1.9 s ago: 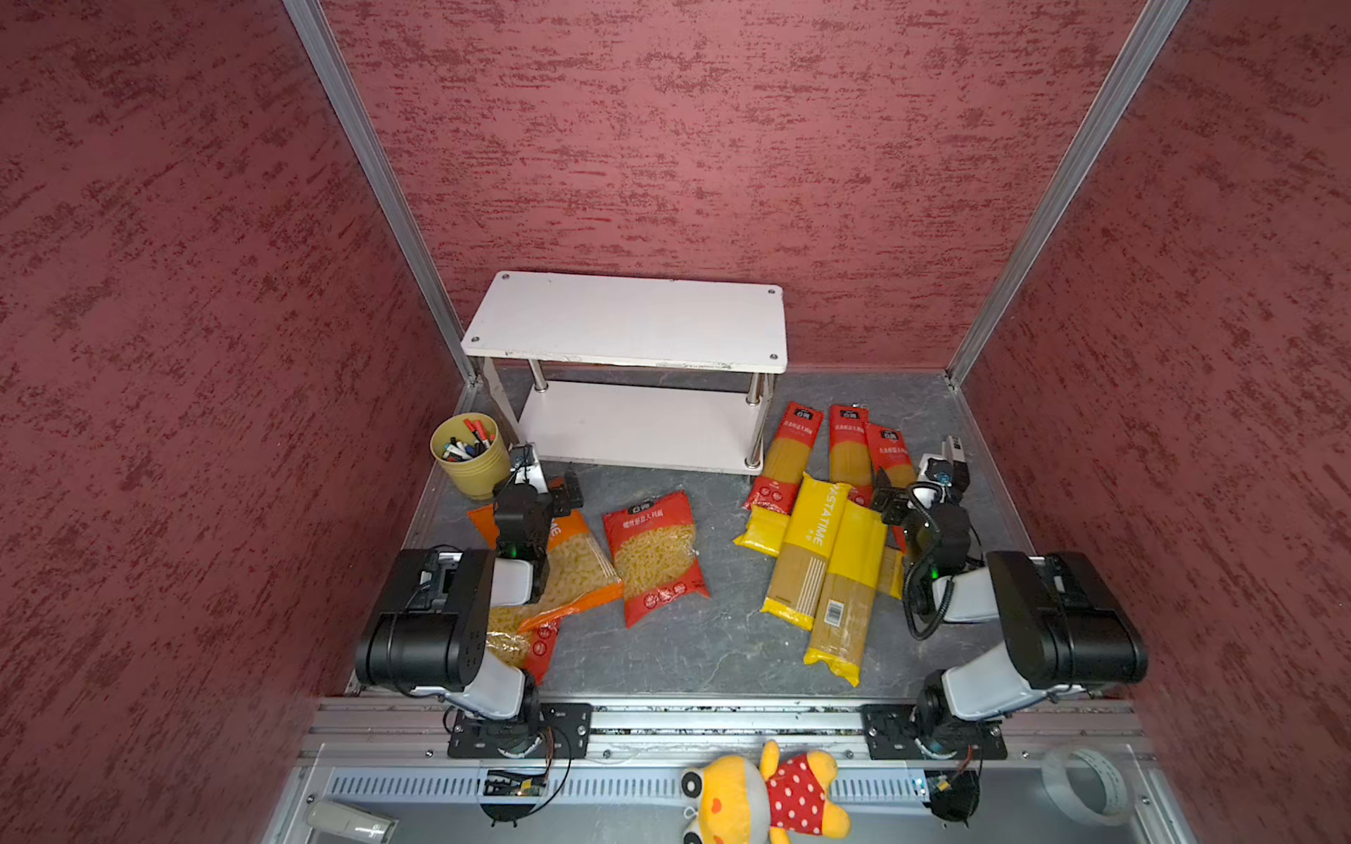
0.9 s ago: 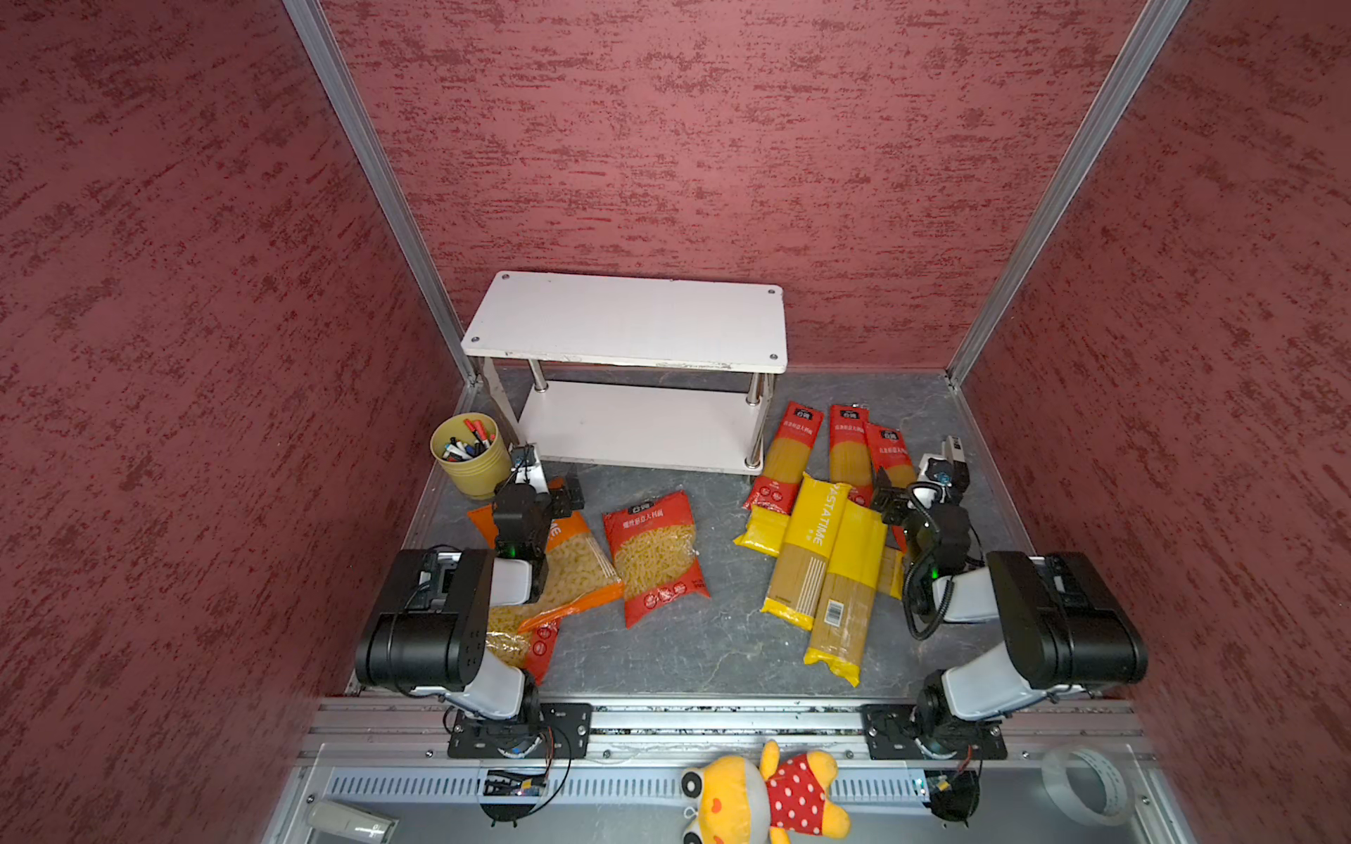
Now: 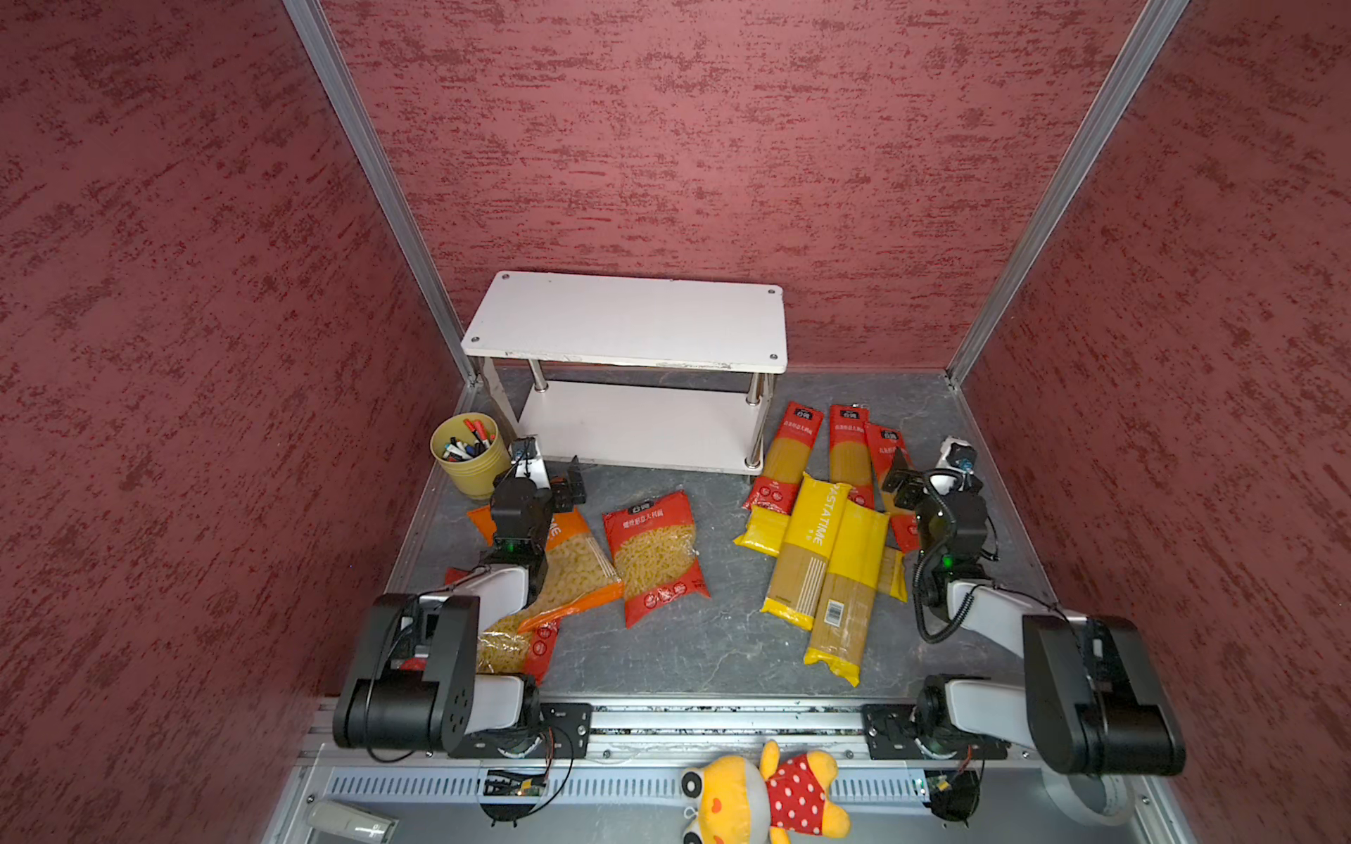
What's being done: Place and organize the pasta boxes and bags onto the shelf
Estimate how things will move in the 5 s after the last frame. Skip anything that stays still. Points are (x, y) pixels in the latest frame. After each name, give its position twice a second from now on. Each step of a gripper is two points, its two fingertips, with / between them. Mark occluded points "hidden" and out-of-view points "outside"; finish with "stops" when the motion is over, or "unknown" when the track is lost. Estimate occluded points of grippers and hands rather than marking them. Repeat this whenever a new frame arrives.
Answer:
yellow spaghetti bag: (847, 591) (847, 591) (847, 591) (843, 590) (836, 589) (833, 584) (830, 580) (831, 571) (855, 555) (855, 552) (840, 553)
robot's left gripper: (524, 463)/(575, 459) (508, 459)/(558, 437) (586, 491)/(627, 477) (717, 537)/(759, 549) (769, 551)/(798, 562) stops
robot's right gripper: (898, 450)/(950, 462) (906, 442)/(937, 468) (877, 498)/(900, 520) (859, 549)/(889, 578) (828, 549)/(851, 572) (827, 556)/(841, 570) (832, 558)/(838, 563) (837, 549)/(841, 552) (860, 530)/(863, 532) (881, 524)/(886, 526) (840, 527)/(848, 531)

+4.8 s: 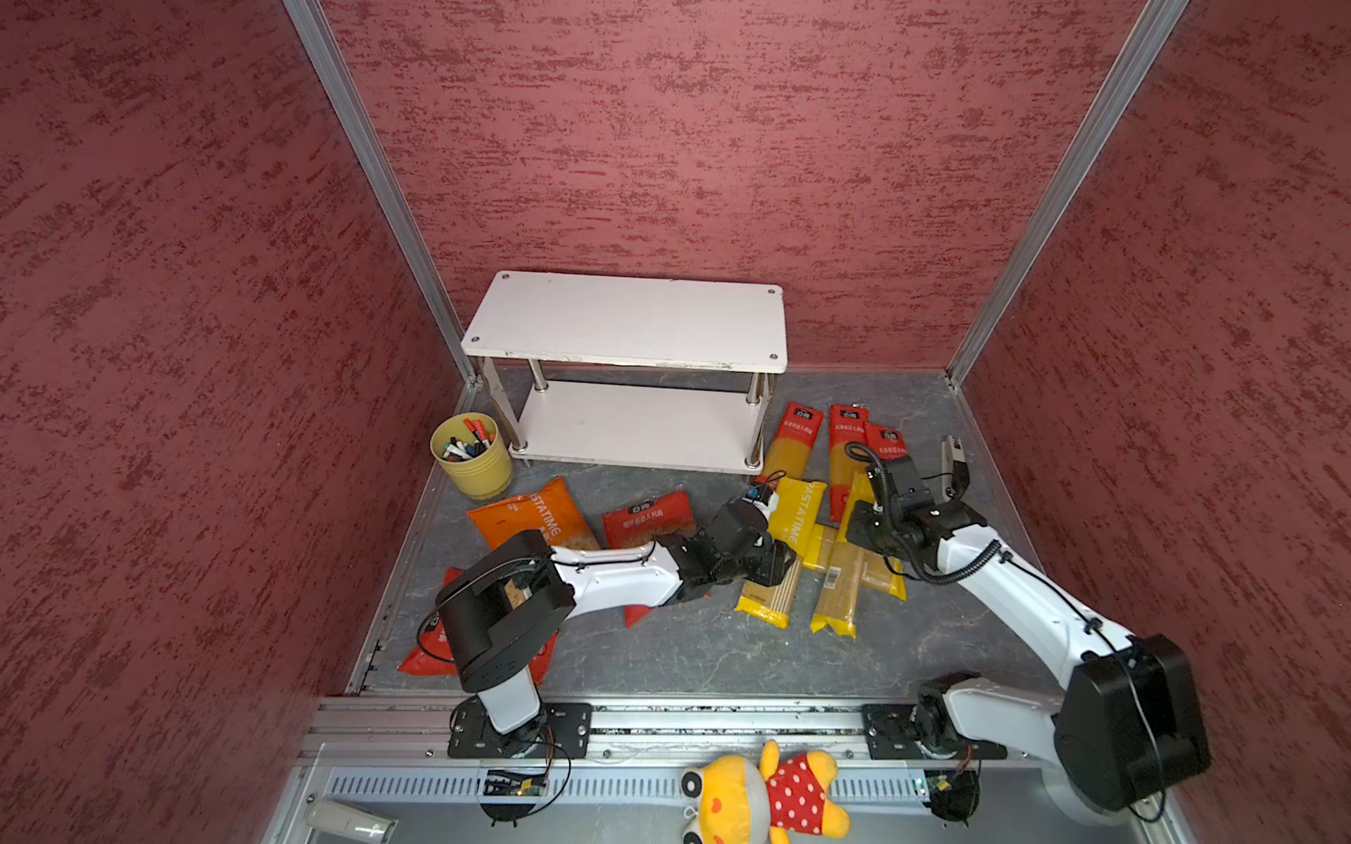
yellow spaghetti bag: (847, 553) (833, 553) (825, 555) (832, 561) (838, 568) (831, 564) (837, 556) (843, 550) (824, 542) (826, 539) (828, 532)
robot's right gripper: (857, 530)/(861, 532) (821, 520)/(837, 528) (799, 507)/(818, 520) (814, 520)/(832, 535) (831, 553)/(863, 577) (829, 563)/(838, 569) (865, 542)/(870, 545) (823, 535)/(840, 540) (821, 520)/(841, 535) (811, 561)/(827, 580) (807, 549)/(817, 564)

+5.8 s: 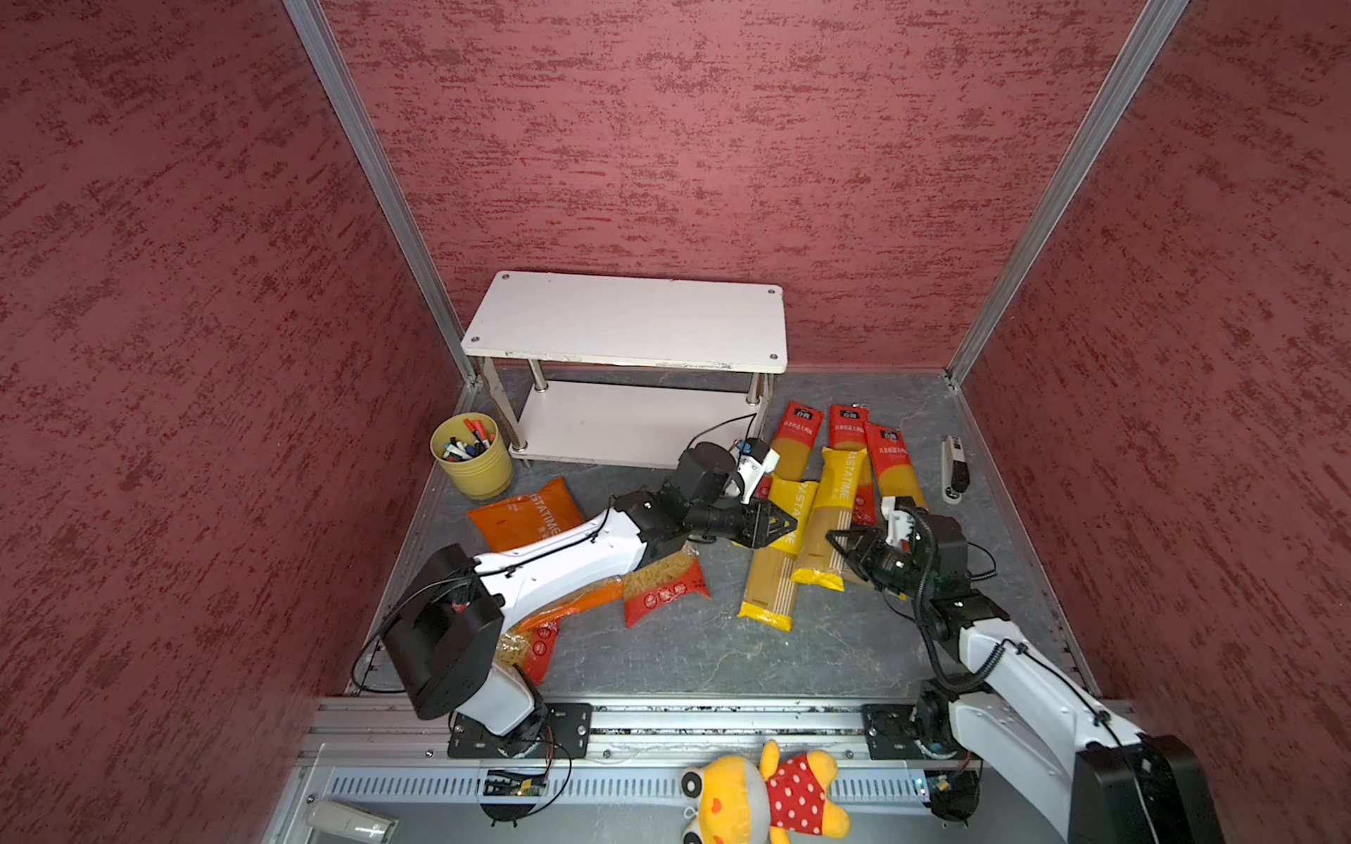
yellow spaghetti bag: (832, 519) (843, 436) (799, 360) (676, 338) (669, 342) (660, 341) (614, 336) (568, 332) (532, 326) (511, 318) (508, 311)
robot's left gripper: (785, 522)/(796, 525) (739, 485)/(762, 494) (655, 444)/(688, 441) (656, 433)/(677, 412) (668, 395)/(674, 385) (654, 402)/(660, 384) (664, 398)/(667, 385) (627, 389)/(628, 382) (519, 374)/(517, 365) (501, 362)/(499, 353) (504, 353)/(502, 344)
robot's right gripper: (825, 535)/(827, 538) (850, 463)/(852, 464) (786, 398)/(788, 399) (681, 364)/(683, 366) (680, 353)/(689, 368) (680, 367)/(684, 375) (691, 382)/(695, 391) (749, 425)/(754, 435) (746, 446)/(751, 456) (742, 461)/(746, 470) (742, 460)/(747, 469)

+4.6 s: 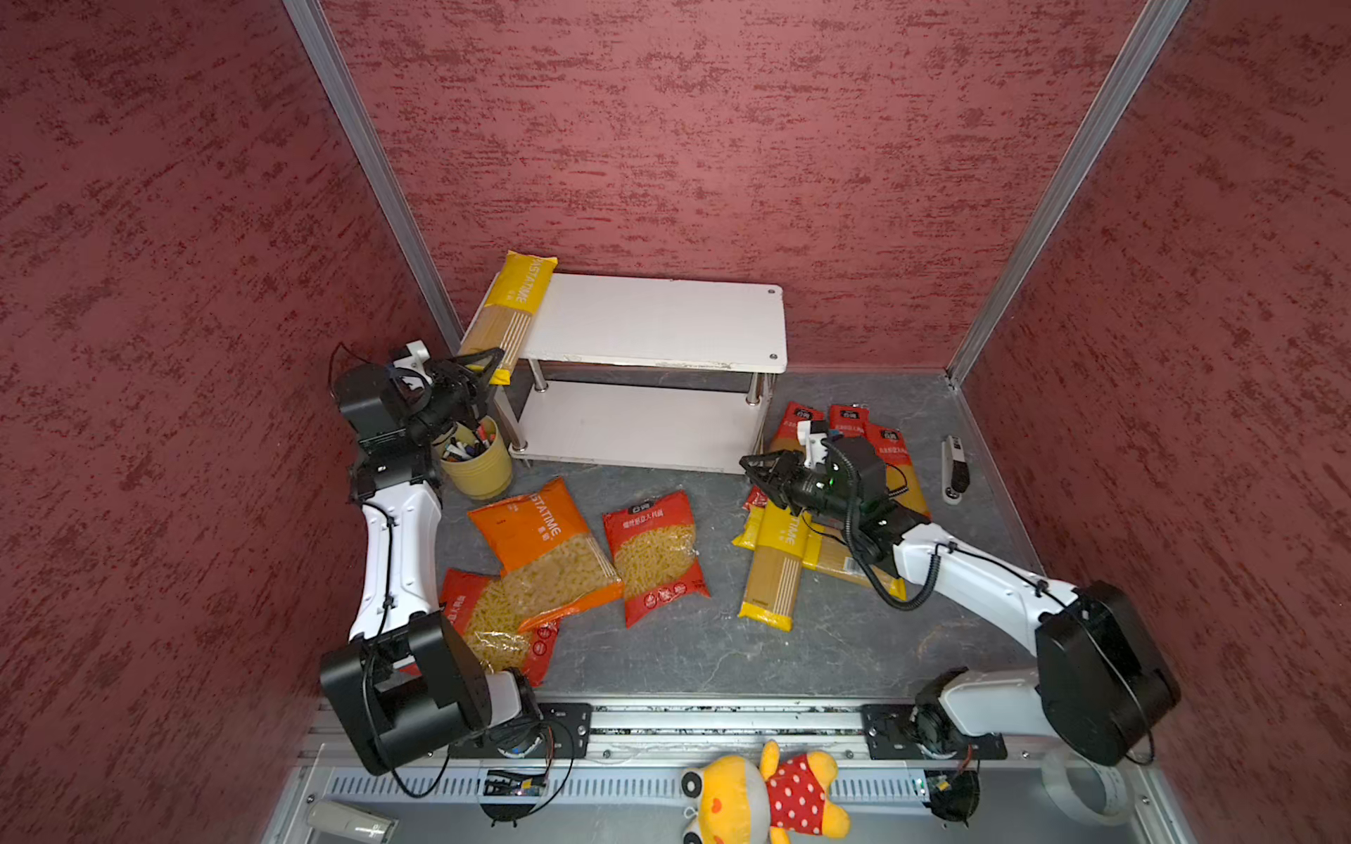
yellow spaghetti bag: (779, 553) (779, 553) (779, 553) (779, 553) (779, 553) (779, 553) (778, 552) (773, 550) (782, 536) (803, 473) (788, 397)
robot's left gripper: (501, 361)/(499, 352) (505, 351)/(503, 342) (489, 374)/(482, 338) (470, 401)/(470, 364) (594, 427)/(628, 420) (737, 541)/(773, 564) (737, 555)/(766, 563) (739, 567)/(754, 566) (749, 540)/(765, 543) (715, 490)/(741, 496) (691, 464)/(712, 467)
robot's right gripper: (742, 460)/(746, 469) (742, 460)/(747, 468) (743, 462)/(748, 471) (746, 473)/(752, 482) (804, 509)/(815, 519) (795, 562)/(811, 577) (777, 561)/(790, 573) (767, 565)/(775, 571) (784, 551)/(786, 552) (798, 500)/(800, 500) (782, 425)/(783, 424)

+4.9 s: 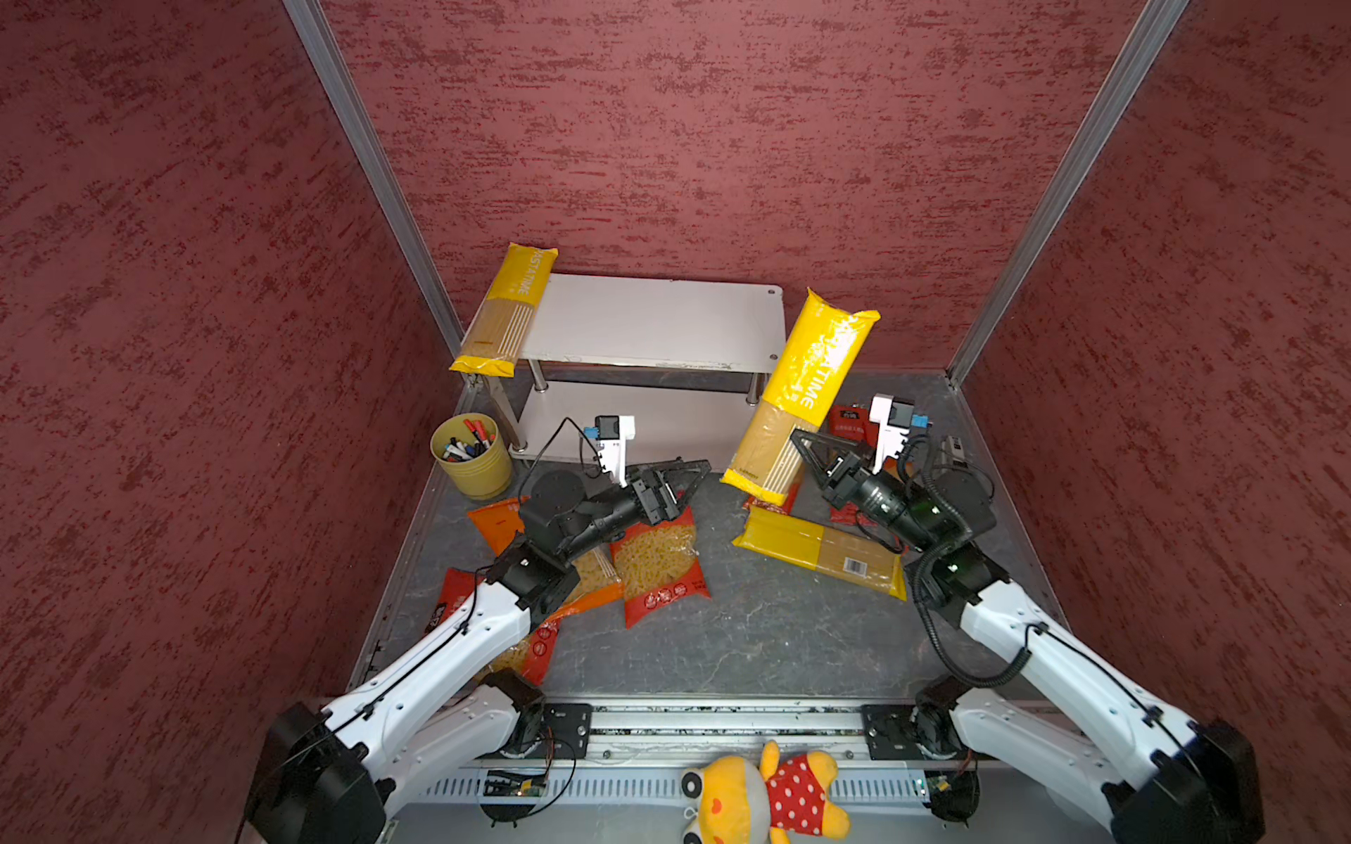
yellow spaghetti bag: (800, 397) (751, 397) (737, 388) (730, 395) (673, 382) (629, 356) (585, 331) (566, 323) stops
robot's left gripper: (684, 464)/(708, 465) (713, 469)/(729, 469) (717, 451)/(722, 450) (715, 449)/(719, 448) (667, 433)/(670, 428) (581, 373)/(584, 363) (568, 361)/(571, 344) (540, 392)/(541, 358) (559, 383)/(561, 362) (559, 362)/(560, 352) (550, 380)/(554, 344)
robot's right gripper: (792, 433)/(794, 432) (744, 422)/(745, 422) (735, 413)/(735, 413) (734, 412)/(737, 414) (781, 407)/(784, 404) (778, 419)/(782, 419) (778, 429)/(782, 430) stops

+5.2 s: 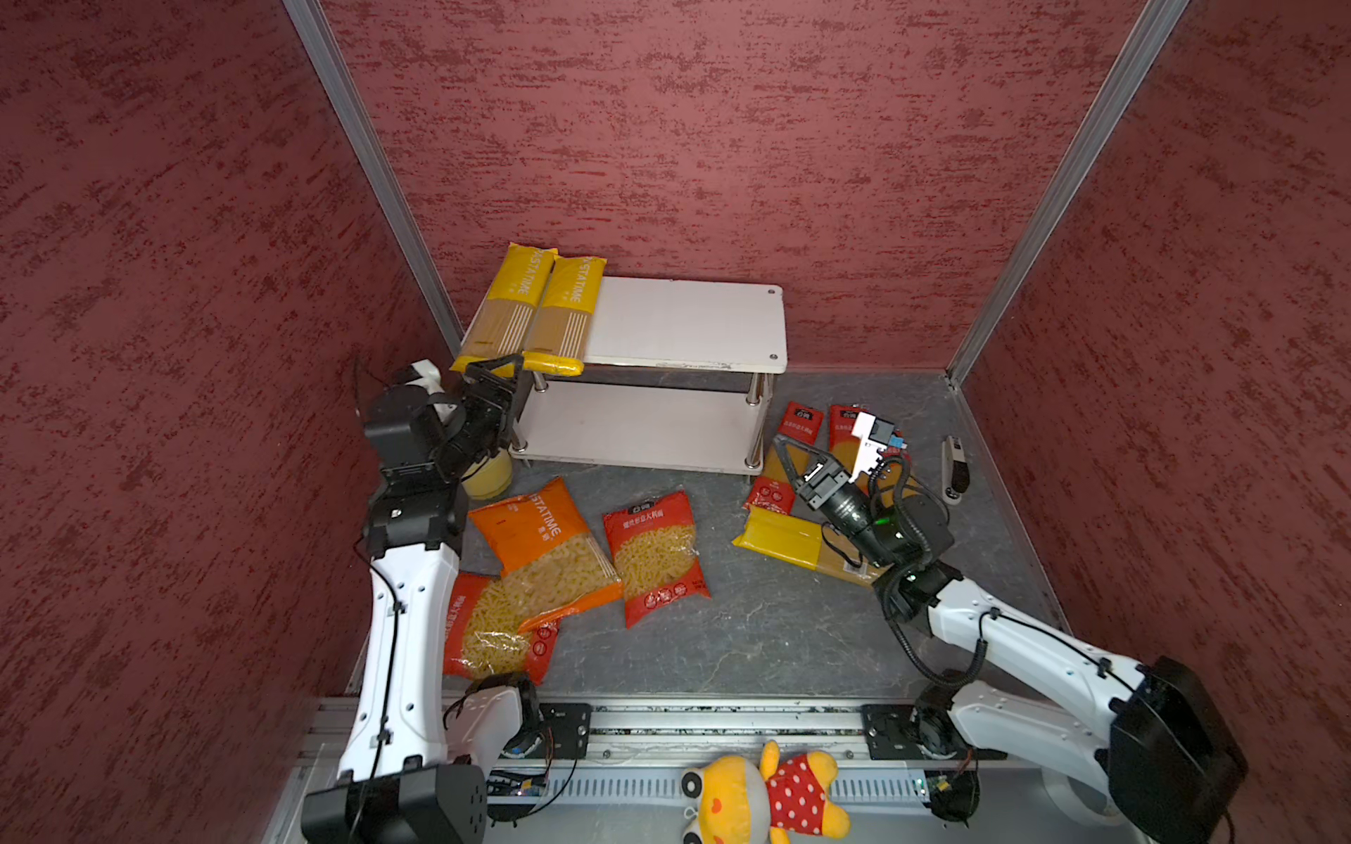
yellow spaghetti bag: (821, 553) (821, 553) (821, 553) (821, 553) (823, 553) (819, 550) (814, 544) (806, 534) (801, 530) (798, 527) (787, 523)
robot's left gripper: (512, 396)/(519, 358) (520, 440)/(542, 409) (663, 493)/(696, 482) (755, 550)/(795, 564) (741, 532)/(782, 540) (742, 540)/(777, 543) (734, 535)/(768, 536) (749, 538)/(788, 557) (787, 542)/(806, 586) (798, 503)/(816, 539) (802, 512)/(806, 522)
robot's right gripper: (776, 436)/(779, 438) (763, 449)/(770, 455) (775, 498)/(788, 507) (847, 530)/(873, 547) (880, 549)/(911, 576) (858, 540)/(880, 562) (861, 541)/(867, 549) (866, 528)/(866, 528) (865, 526)/(865, 526) (860, 525)/(860, 525) (858, 507)/(862, 520)

